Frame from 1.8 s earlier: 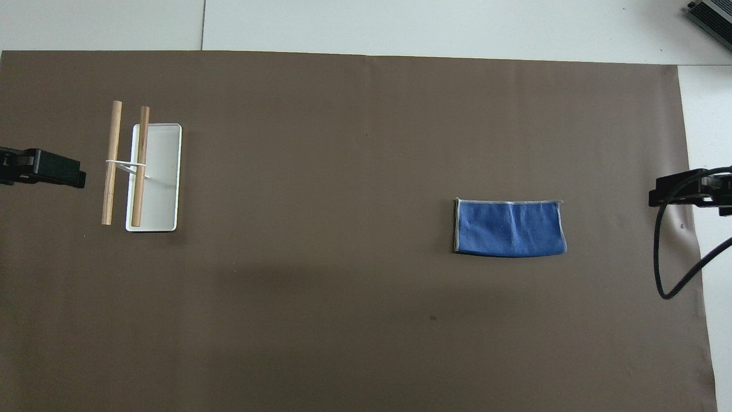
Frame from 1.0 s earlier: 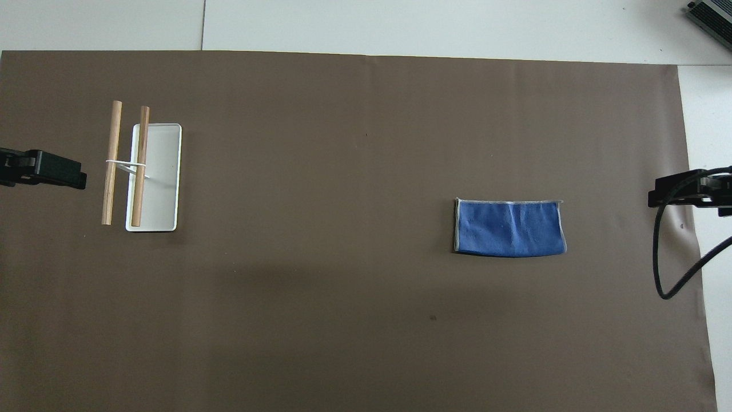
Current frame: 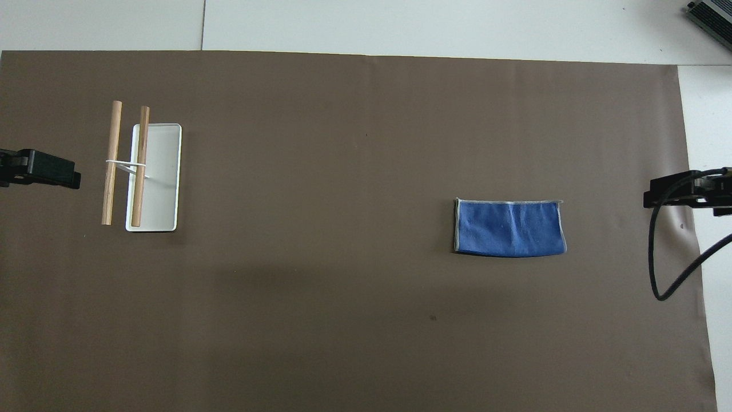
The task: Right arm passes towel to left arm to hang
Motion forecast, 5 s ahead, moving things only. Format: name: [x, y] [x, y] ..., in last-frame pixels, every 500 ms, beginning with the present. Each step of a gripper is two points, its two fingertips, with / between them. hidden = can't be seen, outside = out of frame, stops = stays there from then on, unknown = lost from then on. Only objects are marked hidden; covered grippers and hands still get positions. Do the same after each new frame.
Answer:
blue folded towel: [510, 228] [510, 228] [510, 228] [510, 228] [510, 227] [508, 222] [490, 199] [434, 177] [368, 163] [327, 157] [305, 156]
robot's left gripper: [72, 180]/[6, 179] [72, 180]/[6, 179] [72, 180]/[6, 179] [72, 180]/[6, 179] [72, 180]/[6, 179] [72, 180]/[6, 179] [72, 180]/[6, 179] [73, 180]/[6, 179] [84, 180]/[18, 182] [177, 178]/[128, 206] [240, 158]/[220, 214]
robot's right gripper: [711, 208]/[646, 200] [618, 193]/[564, 192] [547, 197]/[504, 198] [527, 212]/[489, 213] [521, 214]/[491, 215] [506, 212]/[504, 212] [500, 187]/[498, 187] [446, 162]/[444, 162] [381, 142]/[380, 141] [340, 134]/[339, 133] [323, 139]/[322, 137]

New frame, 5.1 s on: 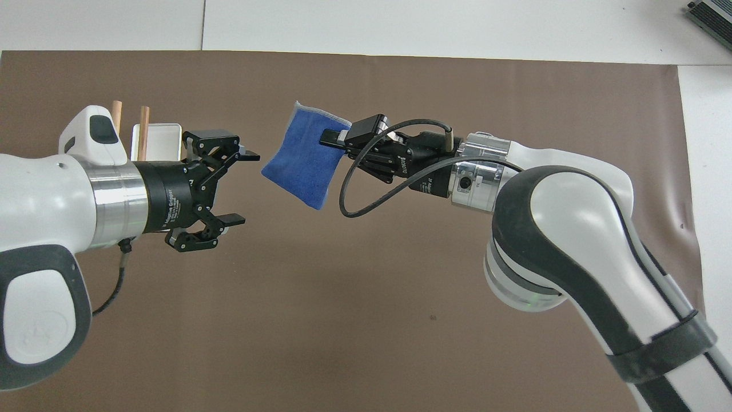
blue folded towel: [305, 156] [307, 154] [309, 152] [311, 150] [284, 165] [267, 147] [197, 133] [140, 135] [122, 142] [134, 145] [137, 145]
robot's left gripper: [253, 155]/[241, 213] [277, 141]/[286, 200] [275, 150]/[278, 162] [274, 153]/[274, 155] [260, 146]/[261, 148] [234, 126]/[235, 127] [168, 115]/[168, 116] [84, 118]/[85, 119] [42, 141]/[44, 142] [27, 147]/[50, 163] [11, 134]/[57, 170]
robot's right gripper: [323, 139]/[322, 137] [324, 139]/[323, 137] [327, 137]/[326, 136] [328, 136]/[327, 134] [359, 142]/[344, 123] [416, 159]/[379, 144] [510, 175]/[463, 164] [613, 190]/[556, 173] [722, 205]/[659, 187] [724, 207]/[660, 191] outside/[672, 193]

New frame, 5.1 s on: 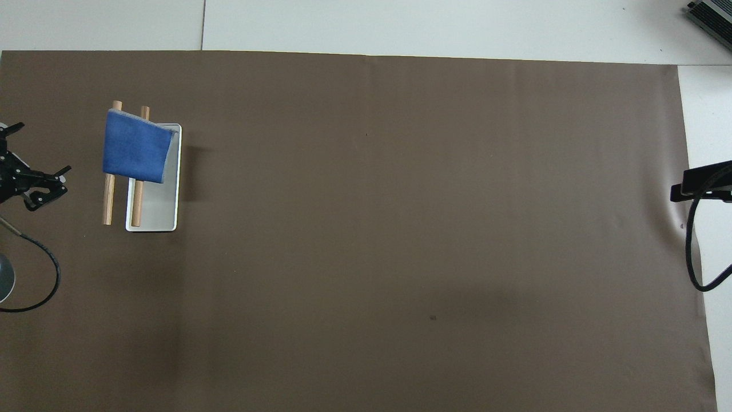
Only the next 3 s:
robot's left gripper: [17, 125]/[62, 165] [109, 88]/[129, 142] [136, 78]/[107, 120] [91, 62]/[25, 71] [85, 119]/[13, 112] [90, 175]/[21, 168] [84, 187]/[16, 183]
robot's right gripper: outside/[677, 195] [725, 216]/[660, 204] [717, 214]/[650, 204] [724, 216]/[655, 207] stops

